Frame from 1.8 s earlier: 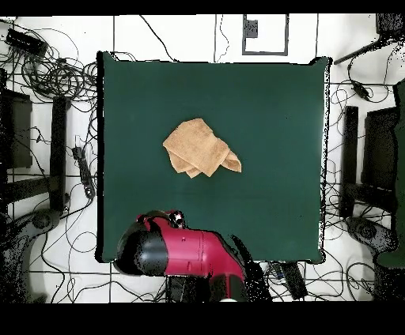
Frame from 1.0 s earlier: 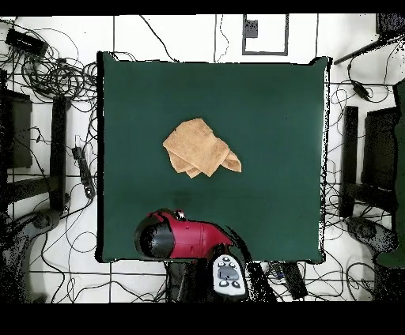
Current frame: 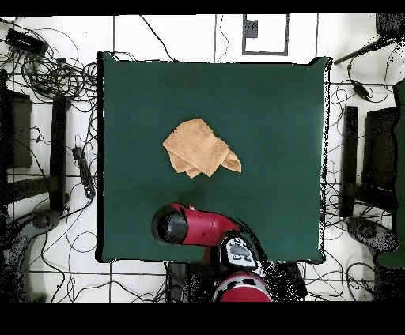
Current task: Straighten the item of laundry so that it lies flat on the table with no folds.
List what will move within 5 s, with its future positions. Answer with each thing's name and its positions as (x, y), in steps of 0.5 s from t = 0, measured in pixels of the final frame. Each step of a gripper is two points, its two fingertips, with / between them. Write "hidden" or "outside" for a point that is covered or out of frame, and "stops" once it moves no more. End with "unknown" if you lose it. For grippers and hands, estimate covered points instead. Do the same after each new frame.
gripper: (177, 209)/(189, 209) (183, 205)/(194, 204) (186, 203)/(197, 202) (186, 203)/(197, 202) (187, 202)/(198, 202) (192, 195)/(203, 195) (196, 181)/(208, 180) (197, 167)/(209, 167) (196, 163)/(208, 163) stops

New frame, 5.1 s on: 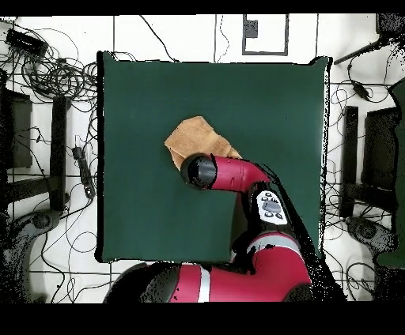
tan towel: (201, 145) (202, 143) (203, 141) (204, 140) (203, 139) (203, 138) (204, 137) (204, 134) (205, 132) (206, 130) (207, 128)
gripper: (199, 163)/(211, 163) (202, 160)/(214, 160) (204, 154)/(216, 155) (203, 151)/(215, 151) (196, 149)/(209, 149) (196, 143)/(208, 143) (197, 139)/(209, 138) (198, 134)/(210, 134) (198, 130)/(211, 131) (198, 126)/(211, 126) (199, 122)/(211, 123)

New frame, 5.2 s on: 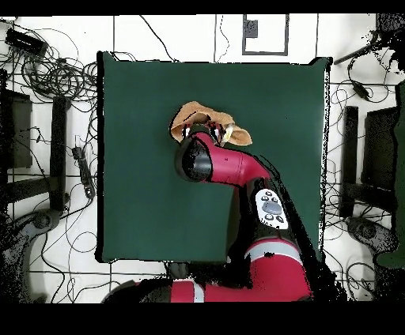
tan towel: (207, 127) (208, 126) (208, 124) (208, 123) (208, 121) (209, 121) (210, 119) (212, 116) (213, 114) (214, 112) (220, 102)
gripper: (199, 122)/(211, 122) (199, 119)/(212, 119) (200, 117)/(212, 117) (198, 115)/(210, 116) (198, 114)/(210, 115) (198, 113)/(211, 113) (200, 108)/(212, 109) (202, 105)/(214, 106) (202, 103)/(214, 104) (202, 102)/(215, 103) (207, 89)/(219, 90)

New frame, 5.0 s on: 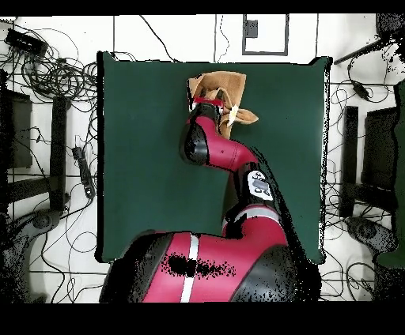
tan towel: (220, 102) (221, 94) (221, 93) (221, 92) (221, 92) (220, 91) (216, 91) (202, 99) (182, 104) (177, 104) (178, 104)
gripper: (208, 87)/(220, 89) (210, 77)/(222, 79) (210, 75)/(222, 77) (210, 75)/(222, 78) (212, 76)/(219, 78) (214, 78)/(214, 78) (211, 77)/(211, 77) (186, 90)/(186, 90) (162, 94)/(162, 94) (170, 95)/(170, 95) (182, 102)/(182, 102)

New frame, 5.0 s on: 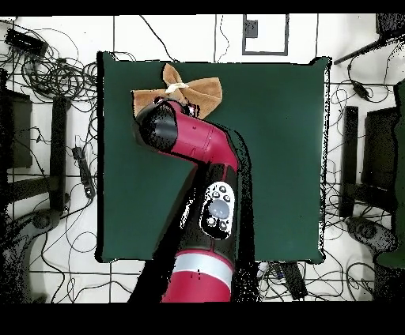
tan towel: (178, 104) (177, 111) (177, 119) (178, 118) (188, 108) (205, 98) (213, 100) (209, 107) stops
gripper: (182, 102)/(182, 102) (174, 121)/(174, 121) (175, 115)/(175, 115) (180, 115)/(180, 115) (189, 107)/(189, 107) (212, 91)/(212, 91) (217, 99)/(217, 99) (210, 108)/(210, 108) (208, 108)/(208, 108) (201, 107)/(214, 110) (200, 111)/(213, 114)

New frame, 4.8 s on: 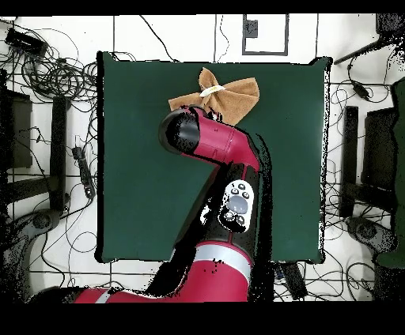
gripper: (201, 109)/(214, 113) (199, 112)/(212, 115) (199, 108)/(211, 111) (198, 110)/(210, 113) (196, 109)/(207, 112) (195, 108)/(207, 111) (198, 107)/(209, 110) (207, 102)/(218, 105) stops

